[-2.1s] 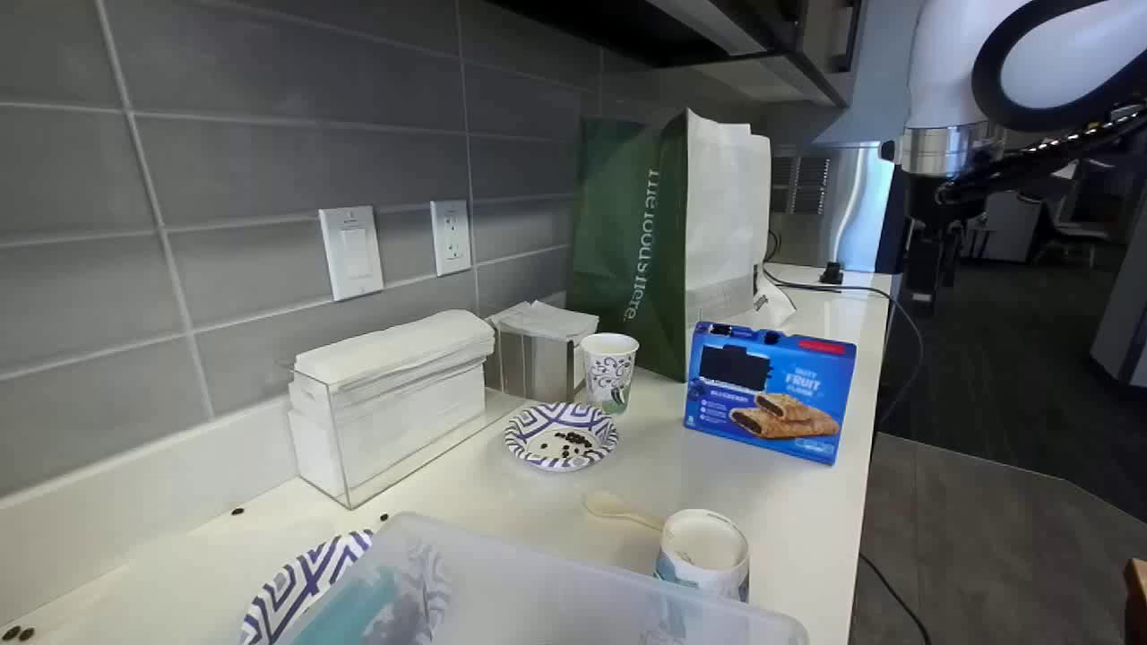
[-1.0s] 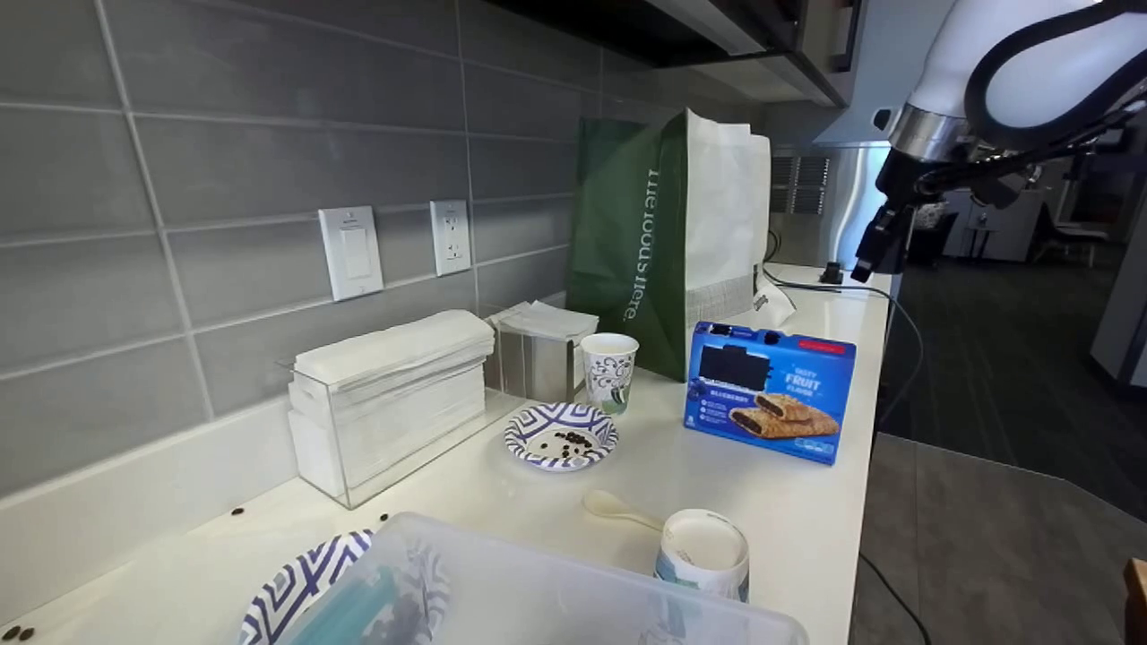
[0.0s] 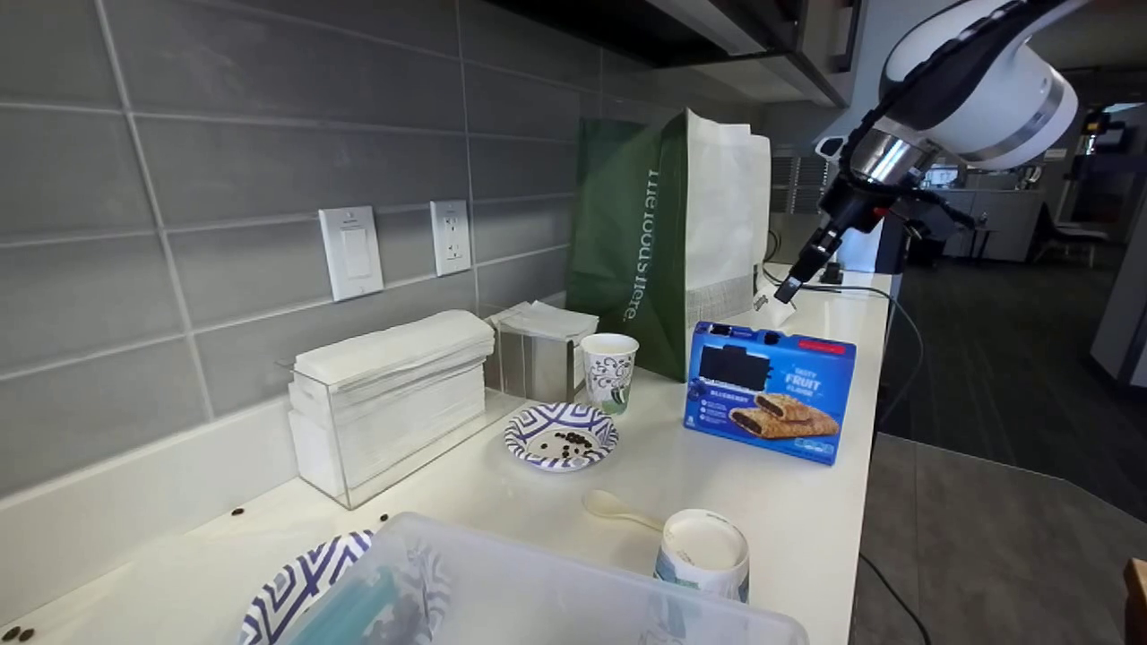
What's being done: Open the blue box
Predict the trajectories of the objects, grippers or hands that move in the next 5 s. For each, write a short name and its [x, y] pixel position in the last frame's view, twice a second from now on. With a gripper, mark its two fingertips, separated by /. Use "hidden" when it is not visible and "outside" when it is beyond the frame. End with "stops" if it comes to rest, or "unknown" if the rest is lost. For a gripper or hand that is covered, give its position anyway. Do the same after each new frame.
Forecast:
gripper: [781, 301]/[781, 301] [775, 318]/[775, 318] [764, 327]/[764, 327] [759, 330]/[759, 330] [765, 333]/[765, 333] [765, 331]/[765, 331] [761, 331]/[761, 331] [759, 338]/[759, 338] [759, 338]/[759, 338] [768, 334]/[769, 334] [774, 334]/[774, 334]

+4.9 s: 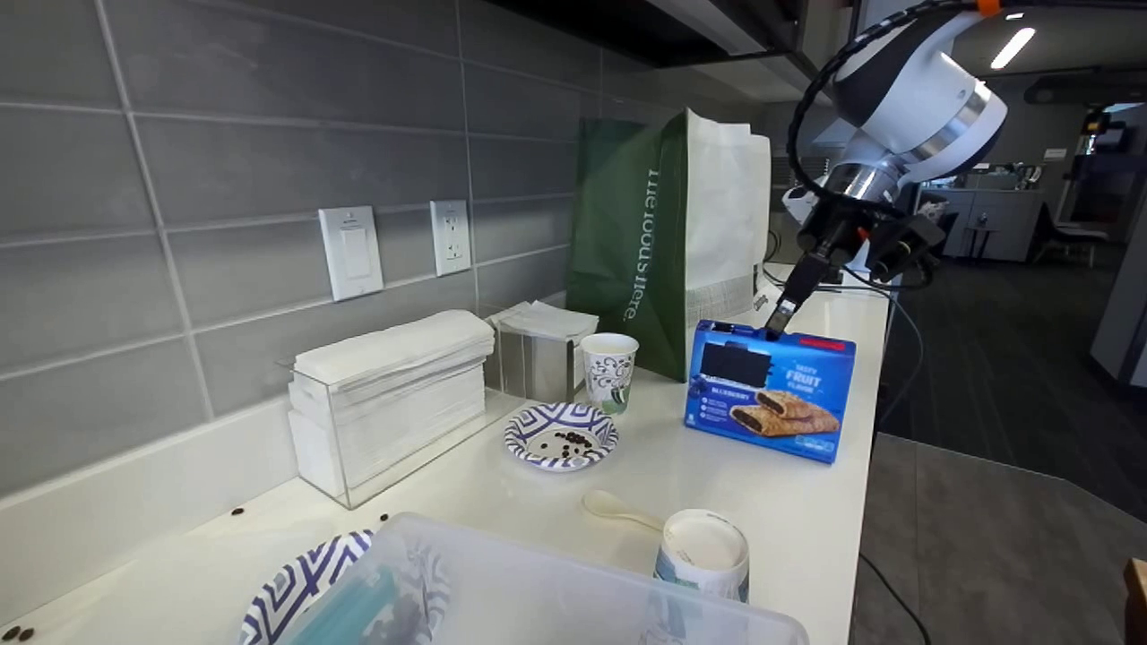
blue snack box: [769, 389] [769, 391] [769, 391] [769, 391] [769, 391] [769, 391] [767, 392] [768, 394] [769, 392] [772, 394] [792, 392]
gripper: [774, 334]/[774, 334] [774, 332]/[774, 331] [781, 320]/[784, 317] [791, 316]/[791, 316] [764, 322]/[762, 329] [751, 331]/[748, 340] [748, 342]/[744, 350] [747, 344]/[744, 349] [752, 346]/[751, 346] [766, 349]/[765, 349] [786, 344]/[786, 344]

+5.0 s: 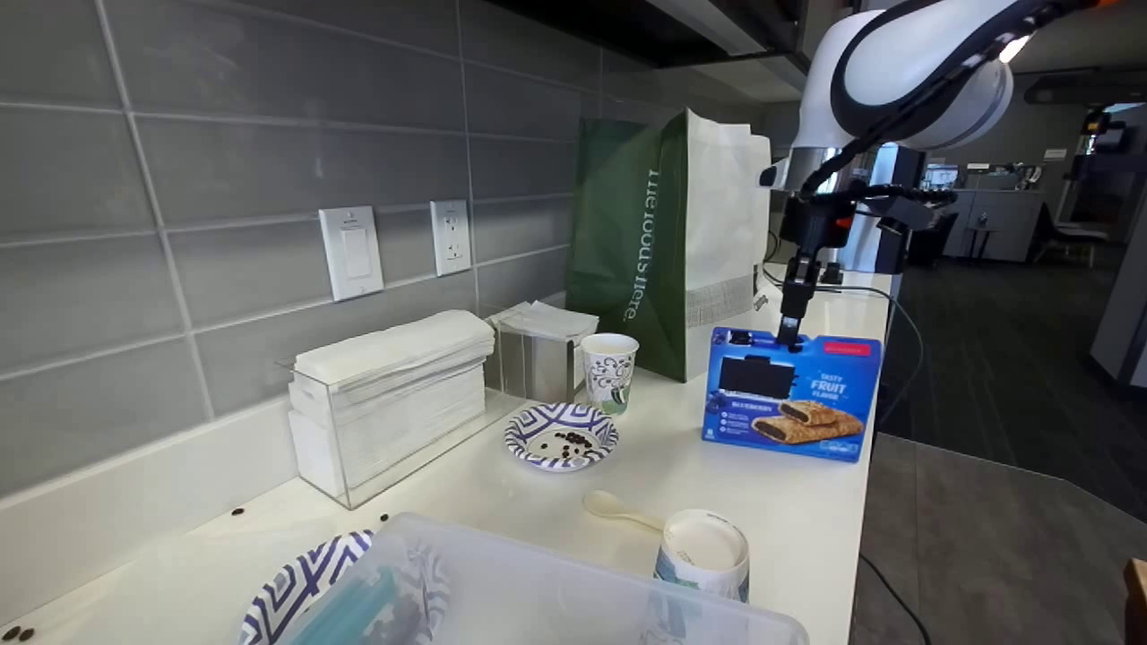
blue snack box: [792, 392] [813, 384] [832, 370] [839, 356] [831, 351] [820, 348] [799, 349] [779, 350] [770, 356] stops
gripper: [786, 344]/[786, 344] [808, 336]/[808, 336] [819, 319]/[819, 319] [827, 303]/[827, 303] [828, 295]/[827, 295] [811, 304]/[811, 304] [790, 306]/[790, 306] [764, 321]/[764, 322] [758, 355]/[758, 355] [756, 344]/[756, 345] [763, 308]/[763, 308]

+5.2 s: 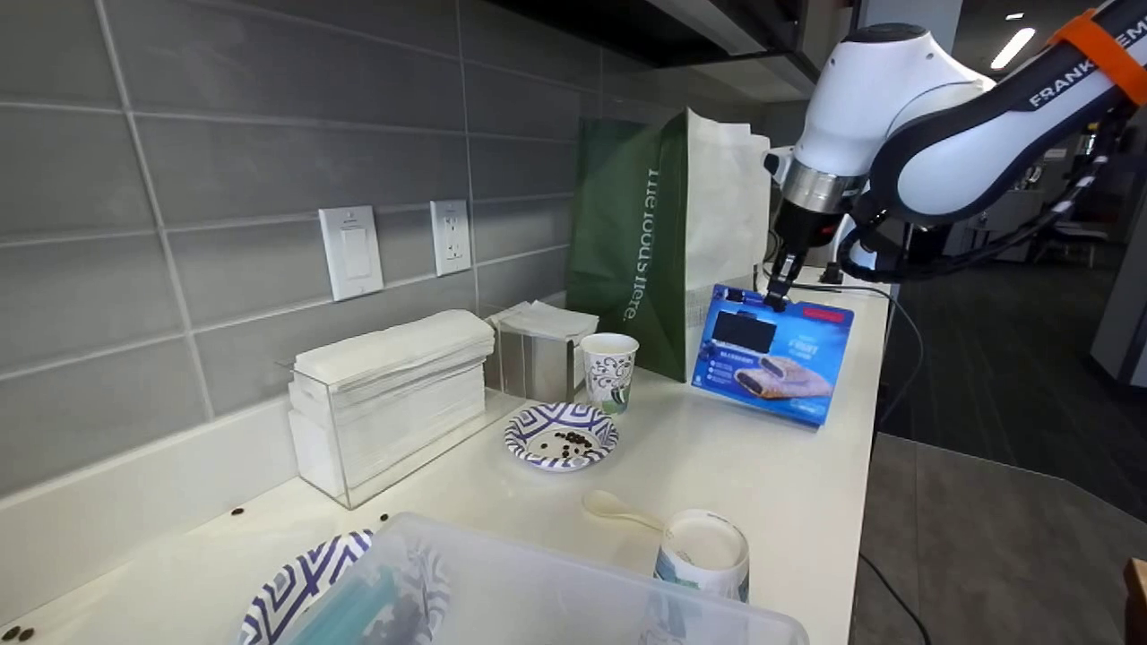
blue snack box: [772, 355] [783, 357] [793, 360] [803, 364] [812, 376] [811, 384] [810, 392] [809, 398] [806, 403] [800, 401] [797, 390]
gripper: [771, 304]/[771, 304] [783, 310]/[783, 311] [790, 309]/[790, 309] [800, 314]/[800, 314] [817, 330]/[817, 331] [822, 352]/[822, 352] [823, 359]/[823, 360] [823, 364]/[823, 364] [818, 371]/[818, 372] [814, 375]/[814, 375] [807, 349]/[807, 349]

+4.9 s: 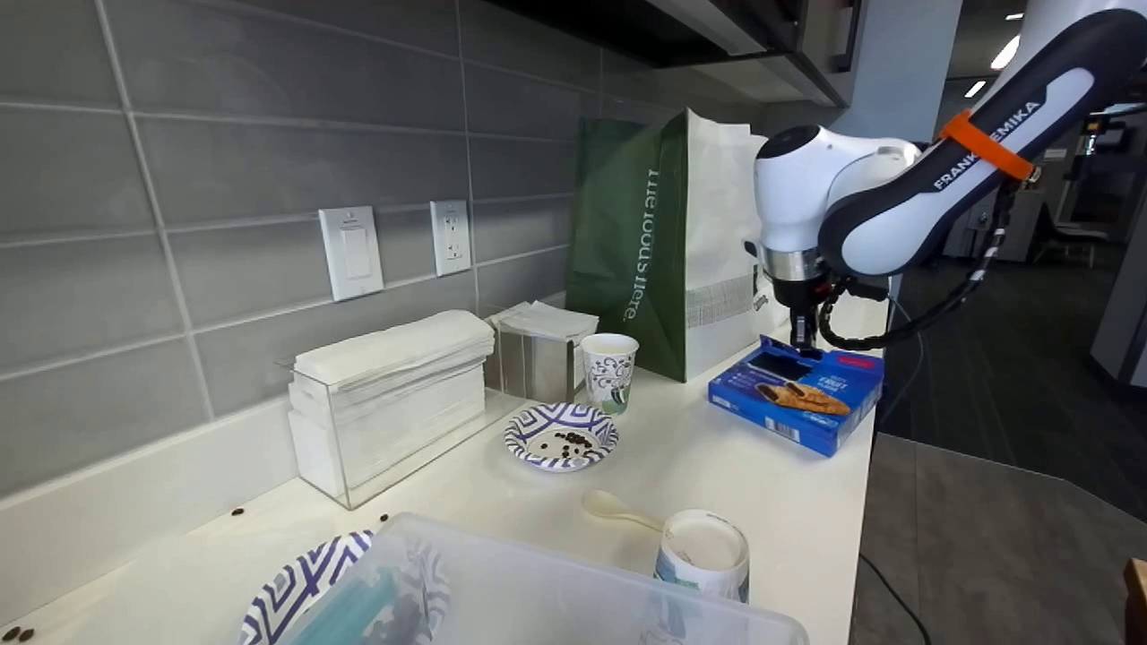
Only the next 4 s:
blue snack box: [798, 392] [797, 375] [795, 360] [788, 360] [776, 362] stops
gripper: [808, 354]/[808, 355] [802, 316]/[802, 317] [791, 307]/[791, 307] [779, 308]/[779, 308] [767, 313]/[767, 313] [764, 305]/[761, 322] [765, 270]/[757, 298] [791, 220]/[775, 235] [857, 210]/[839, 216]

